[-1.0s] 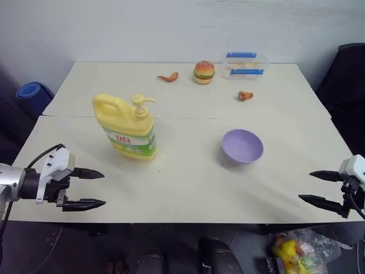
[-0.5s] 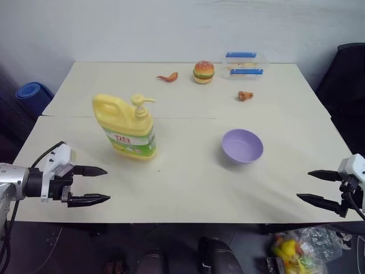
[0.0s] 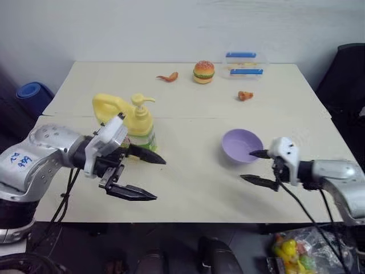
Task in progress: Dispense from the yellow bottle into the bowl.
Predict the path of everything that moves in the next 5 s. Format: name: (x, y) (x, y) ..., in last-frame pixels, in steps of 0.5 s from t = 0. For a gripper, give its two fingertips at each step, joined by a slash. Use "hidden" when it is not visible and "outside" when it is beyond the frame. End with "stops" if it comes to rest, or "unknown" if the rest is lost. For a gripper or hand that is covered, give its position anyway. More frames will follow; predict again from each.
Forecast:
purple bowl: (242, 147) (241, 147) (239, 144) (239, 142) (197, 114) (171, 101) (154, 98) (148, 98) (149, 100) (151, 103) (153, 105)
yellow pump bottle: (126, 128) (124, 128) (124, 128) (123, 128) (120, 128) (116, 128) (112, 128) (112, 128) (112, 128) (114, 129) (116, 131)
left gripper: (167, 163)/(157, 198) (174, 160)/(163, 192) (173, 145)/(163, 178) (171, 129)/(163, 162) (134, 79)/(133, 105) (132, 82)/(131, 89) (132, 90)/(132, 92) (122, 89)/(122, 91) (126, 95)/(126, 97) (127, 97)/(126, 99) (127, 100)/(127, 102)
right gripper: (249, 154)/(240, 176) (239, 155)/(232, 170) (238, 152)/(231, 163) (235, 152)/(229, 159) (197, 126)/(193, 134) (174, 113)/(172, 123) (161, 112)/(160, 122) (159, 112)/(157, 123) (160, 113)/(158, 125) (161, 115)/(159, 127) (163, 117)/(160, 129)

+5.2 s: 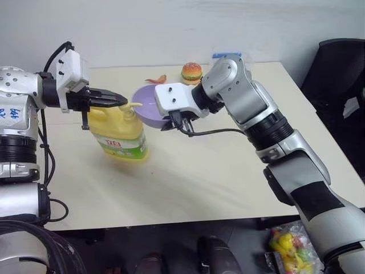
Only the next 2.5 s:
purple bowl: (154, 106) (164, 109) (175, 113) (205, 135) (218, 142) (230, 149)
yellow pump bottle: (116, 131) (117, 130) (119, 129) (122, 127) (124, 127) (126, 126)
left gripper: (128, 100)/(127, 103) (126, 88)/(126, 98) (124, 72)/(123, 92) (115, 78)/(111, 116) (102, 105)/(101, 138) (88, 132)/(91, 160)
right gripper: (163, 118)/(160, 130) (171, 123)/(168, 134) (181, 128)/(178, 137) (214, 144)/(209, 154) (243, 136)/(236, 153) (272, 128)/(262, 152)

